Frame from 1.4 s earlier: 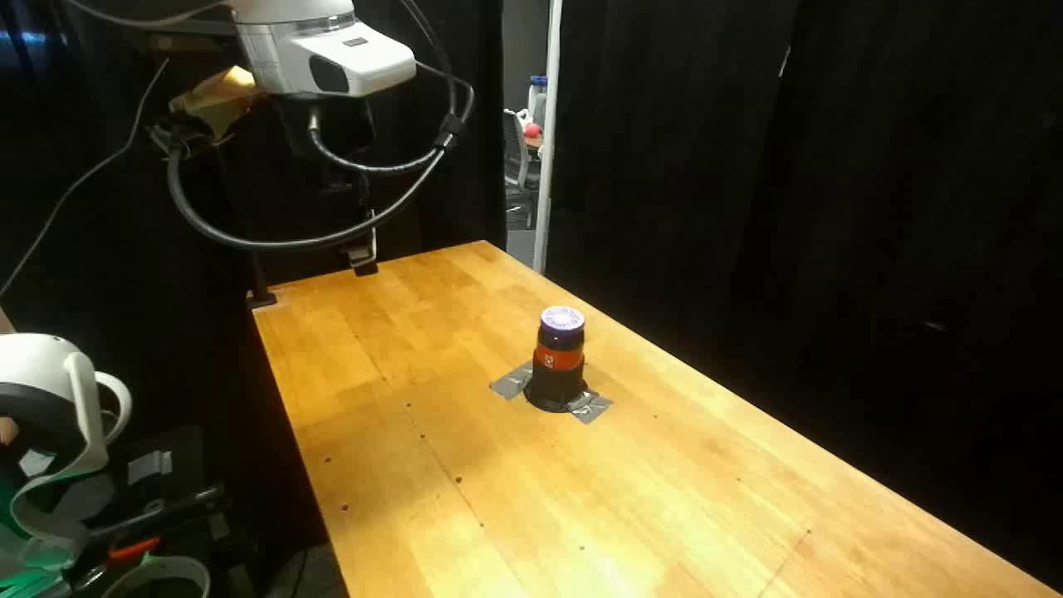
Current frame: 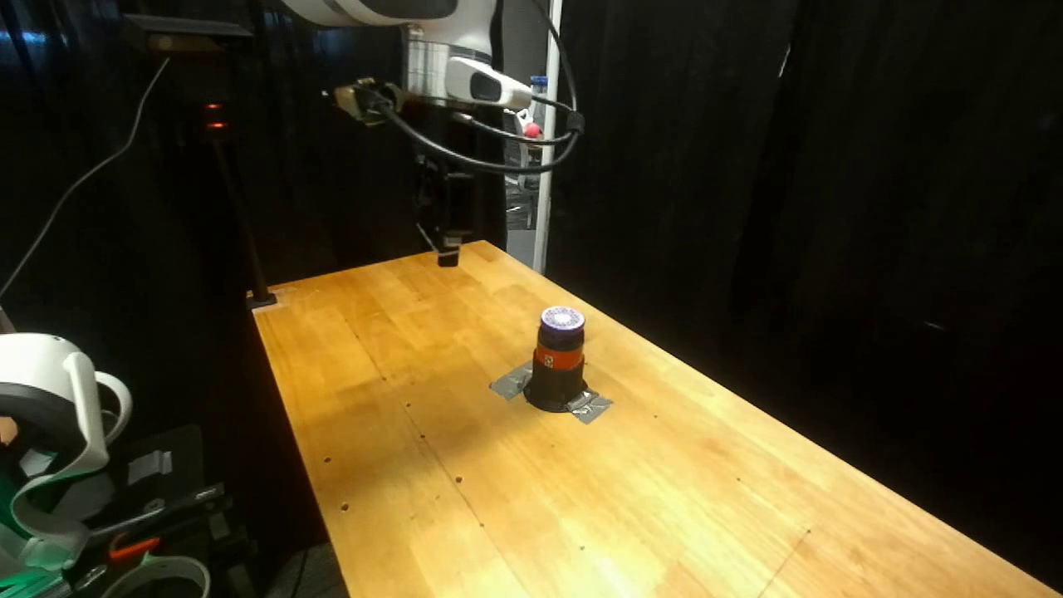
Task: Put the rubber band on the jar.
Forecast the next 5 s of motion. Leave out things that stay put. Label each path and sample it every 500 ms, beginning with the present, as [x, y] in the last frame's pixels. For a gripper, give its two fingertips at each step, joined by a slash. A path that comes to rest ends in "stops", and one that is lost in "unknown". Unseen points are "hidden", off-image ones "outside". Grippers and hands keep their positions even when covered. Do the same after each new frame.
thin rubber band: [445, 251] [491, 271] [537, 290] [580, 310] [573, 322] [562, 324] [553, 330] [544, 337] stops
gripper: [449, 264]/[429, 241] [543, 282]/[515, 261] [593, 309]/[563, 287] [595, 328]/[564, 304] [587, 343]/[556, 315] [575, 348]/[545, 317] [564, 358]/[536, 325] [551, 365]/[528, 331] [544, 367]/[529, 336] [533, 357]/[529, 348] [540, 356]/[539, 352]

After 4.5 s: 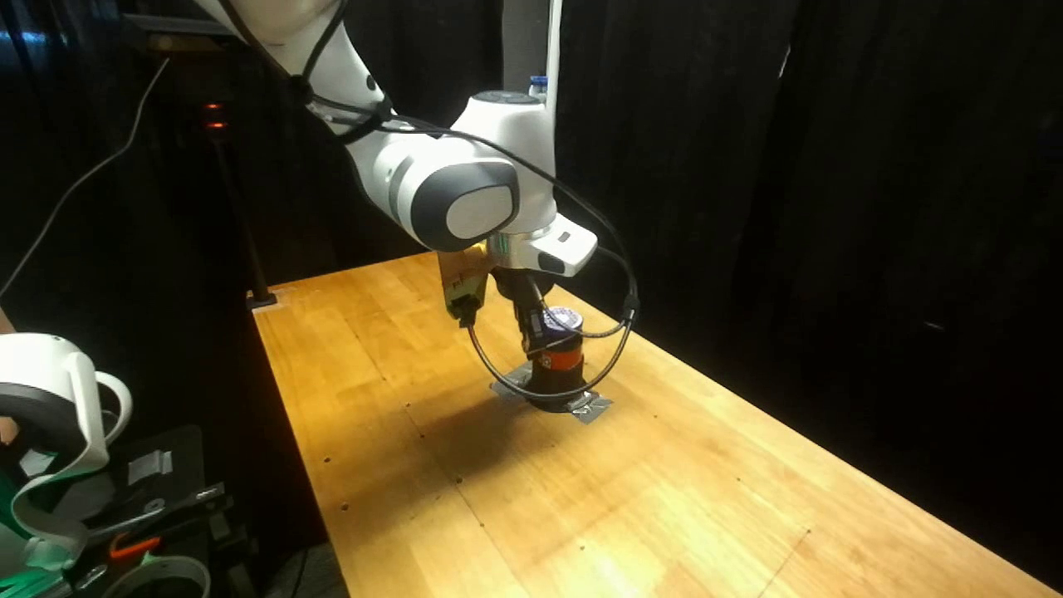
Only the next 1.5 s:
gripper: [533, 357]/[530, 349] [541, 356]/[540, 352] [535, 345]/[534, 342] [529, 335]/[528, 332]

